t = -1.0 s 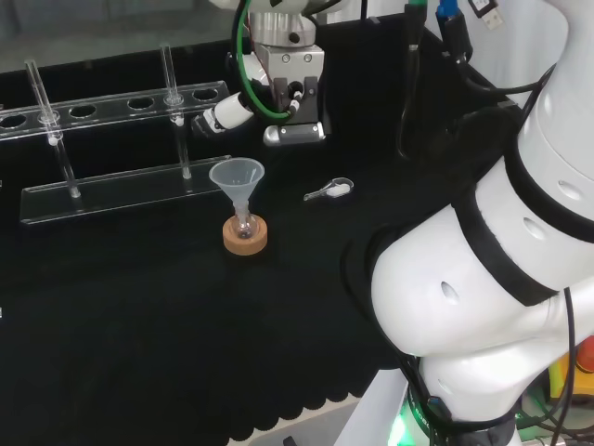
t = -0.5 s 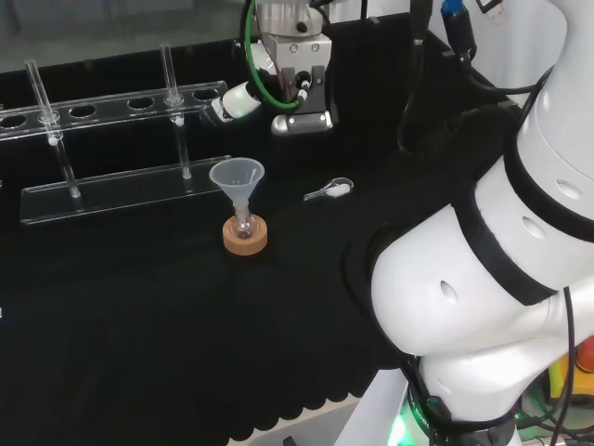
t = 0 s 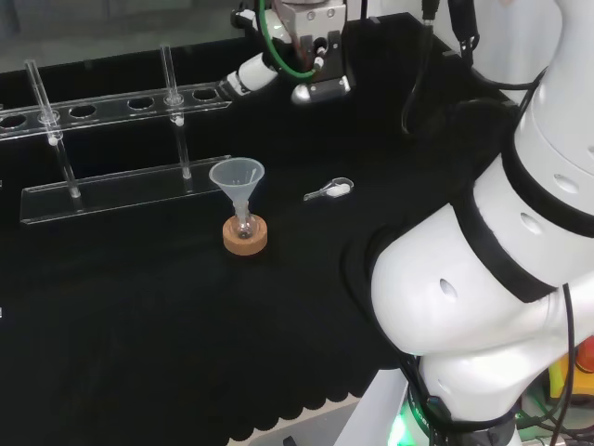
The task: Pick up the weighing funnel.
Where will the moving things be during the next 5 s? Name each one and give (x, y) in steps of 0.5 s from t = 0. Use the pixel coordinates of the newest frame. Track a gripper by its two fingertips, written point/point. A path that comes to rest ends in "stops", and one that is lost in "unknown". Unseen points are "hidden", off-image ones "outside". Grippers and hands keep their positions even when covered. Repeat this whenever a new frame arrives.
robot gripper: (223, 88)/(234, 16) (252, 109)/(262, 39) (282, 130)/(290, 62) (306, 149)/(313, 82) (310, 165)/(315, 97) (321, 187)/(322, 130) (327, 198)/(328, 154) (326, 201)/(329, 166) (325, 205)/(331, 177) (326, 202)/(333, 179) (328, 196)/(335, 175)

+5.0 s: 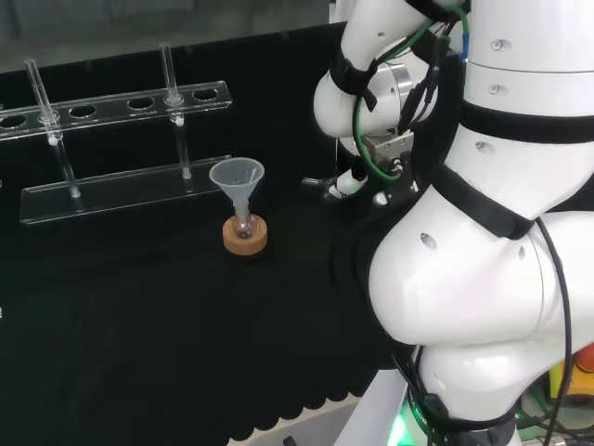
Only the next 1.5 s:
small glass weighing funnel: (329, 182) (326, 164) (327, 143) (316, 120)
robot gripper: (328, 196)/(335, 175) (326, 175)/(333, 154) (328, 153)/(335, 131) (319, 131)/(326, 109)

